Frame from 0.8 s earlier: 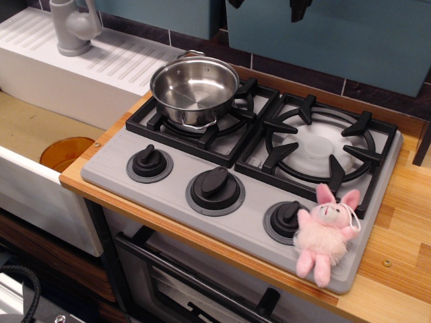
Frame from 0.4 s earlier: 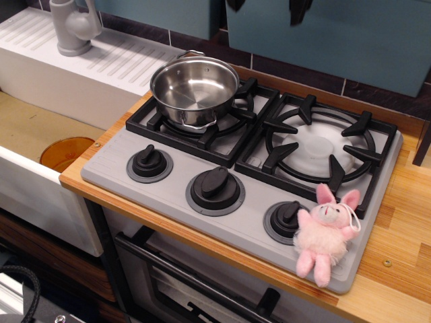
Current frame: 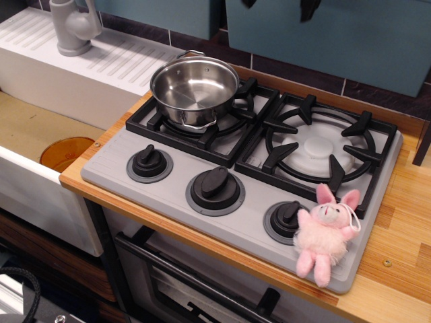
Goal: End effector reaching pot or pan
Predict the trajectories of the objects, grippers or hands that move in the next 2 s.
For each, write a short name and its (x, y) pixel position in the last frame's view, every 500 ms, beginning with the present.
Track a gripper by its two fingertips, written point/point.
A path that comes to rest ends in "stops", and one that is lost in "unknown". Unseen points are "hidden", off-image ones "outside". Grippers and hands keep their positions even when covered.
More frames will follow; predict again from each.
black robot gripper: (248, 8)/(305, 21) (234, 11)/(287, 25) (221, 14)/(270, 29) (218, 32)/(264, 48) (221, 62)/(267, 77)

